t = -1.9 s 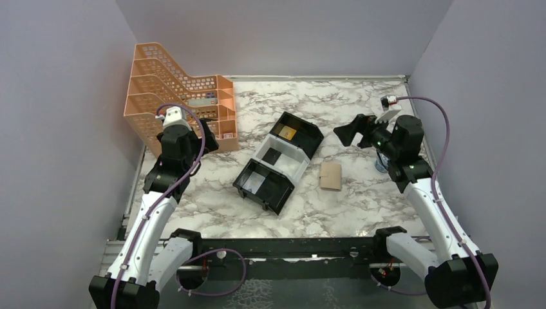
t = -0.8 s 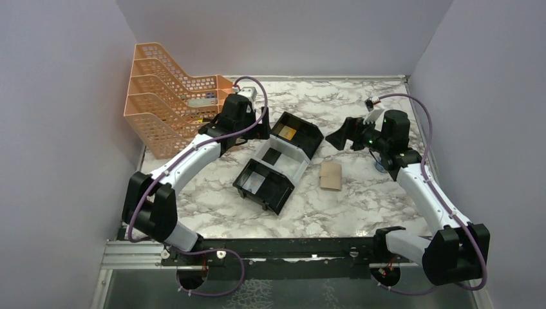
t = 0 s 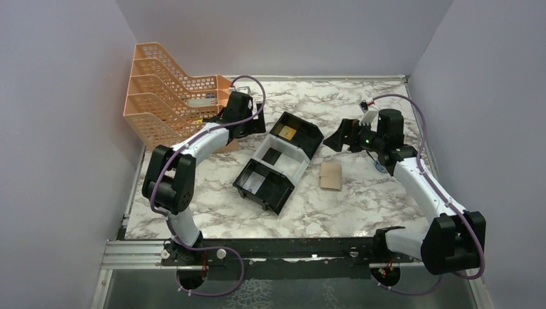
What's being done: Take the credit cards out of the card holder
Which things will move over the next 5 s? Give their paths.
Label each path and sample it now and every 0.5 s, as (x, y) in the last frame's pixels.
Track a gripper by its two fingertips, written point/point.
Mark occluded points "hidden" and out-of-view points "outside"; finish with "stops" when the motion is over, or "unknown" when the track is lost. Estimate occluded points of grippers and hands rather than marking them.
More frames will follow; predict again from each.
black and white three-bin tray: (279, 161) (279, 161) (279, 161) (279, 161) (279, 161) (279, 161) (284, 152) (291, 141) (295, 135) stops
robot's left gripper: (239, 129)/(262, 126) (227, 140)/(249, 136) (231, 138)/(253, 136) (226, 145)/(249, 144) (214, 145)/(238, 142) (209, 147)/(233, 143) (203, 146)/(227, 140) (206, 148)/(231, 143) (212, 150)/(235, 145) (214, 150)/(237, 145) (218, 155)/(240, 151)
robot's right gripper: (324, 141)/(342, 141) (321, 148)/(337, 146) (314, 149)/(328, 144) (295, 162)/(304, 150) (276, 176)/(282, 164) (273, 172)/(279, 163) (274, 163)/(278, 160) (279, 145)/(284, 143) (276, 133)/(282, 133) (272, 136)/(286, 135) (299, 142)/(323, 139)

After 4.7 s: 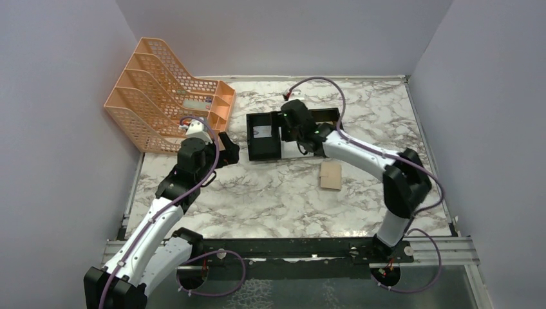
tan card holder: (330, 176) (329, 176) (328, 176) (327, 176) (326, 178) (327, 178) (324, 182) (307, 189) (304, 190) (298, 193) (299, 194)
robot's left gripper: (214, 150)/(238, 146) (220, 156)/(243, 154) (227, 155)/(249, 154) (246, 162)/(266, 166) (247, 163)/(267, 167) (232, 158)/(255, 158) (222, 158)/(245, 153) (231, 160)/(254, 157) (256, 176)/(276, 178) (254, 178)/(274, 177) (259, 180)/(277, 180)
robot's right gripper: (273, 132)/(293, 129) (314, 157)/(337, 158) (332, 168)/(348, 172) (332, 177)/(337, 178) (332, 179)/(333, 179) (331, 178)/(333, 178) (317, 181)/(323, 179) (298, 177)/(316, 172) (307, 187)/(317, 186) (300, 188)/(318, 186) (302, 188)/(315, 188)

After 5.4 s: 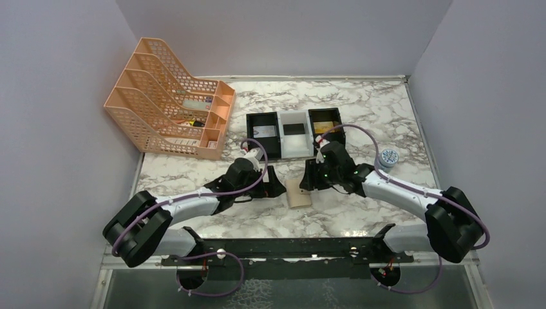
robot's left gripper: (268, 189)/(285, 189) (269, 187)/(286, 186) (258, 180)/(277, 179) (256, 183)/(275, 182) (261, 185)/(279, 185) (272, 187)/(289, 187) (279, 186)/(289, 186) (281, 186)/(290, 186) (279, 186)/(290, 187) stops
robot's right gripper: (301, 186)/(310, 184) (297, 189)/(305, 187) (298, 189)/(306, 187) (299, 189)/(305, 187) (299, 187)/(303, 186) (297, 189)/(300, 188) (295, 190)/(298, 190) (295, 188)/(298, 188) (305, 189)/(311, 188) (310, 191)/(319, 189) (308, 192)/(315, 190)

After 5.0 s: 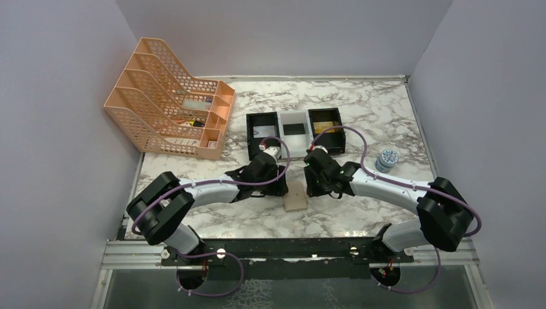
tan card holder: (295, 196) (295, 196) (293, 196) (288, 196) (278, 197) (277, 198) (286, 198) stops
robot's left gripper: (275, 188)/(287, 189) (275, 188)/(287, 190) (268, 189)/(284, 191) (246, 176)/(270, 175) (236, 177)/(260, 174) (245, 181)/(268, 180) (265, 186)/(284, 189) (272, 190)/(283, 193) stops
robot's right gripper: (308, 192)/(315, 191) (309, 192)/(313, 191) (308, 190)/(309, 189) (296, 188)/(298, 187) (282, 187)/(283, 187) (297, 182)/(299, 182) (312, 194)/(313, 195) (309, 185)/(316, 185) (298, 190)/(301, 190) (301, 196)/(306, 195) (305, 178)/(312, 177)

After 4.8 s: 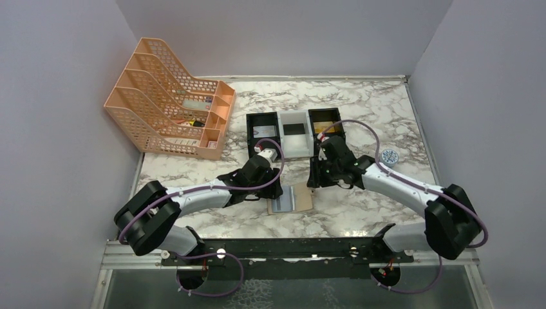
robot's left gripper: (272, 190)/(282, 192) (270, 186)/(280, 188) (239, 179)/(259, 177) (232, 184)/(252, 180) (233, 185)/(254, 181) (235, 185)/(256, 182) (239, 185)/(259, 182) (249, 187)/(268, 186) (261, 191)/(277, 194) (272, 199)/(281, 201) (276, 202)/(282, 204)
robot's right gripper: (308, 185)/(315, 184) (298, 181)/(302, 180) (281, 199)/(292, 196) (276, 198)/(289, 194) stops

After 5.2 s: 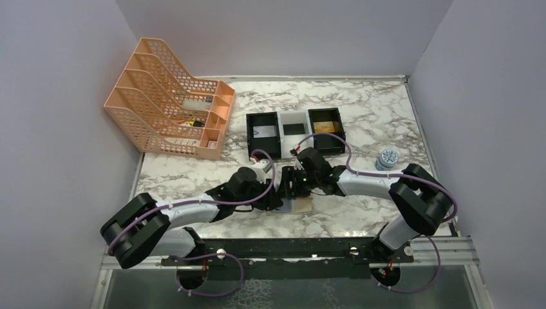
robot's left gripper: (278, 201)/(283, 202) (279, 200)/(285, 202) (287, 194)/(299, 197) (293, 197)/(306, 202) (275, 189)/(290, 193) (284, 192)/(297, 195) (289, 194)/(297, 195) (290, 194)/(295, 194) (290, 195)/(295, 195) (285, 194)/(294, 194) (290, 193)/(297, 193)
robot's right gripper: (276, 196)/(287, 196) (278, 190)/(295, 189) (295, 180)/(314, 181) (302, 180)/(319, 184) (296, 188)/(302, 189) (299, 199)/(305, 200) (299, 199)/(304, 200) stops

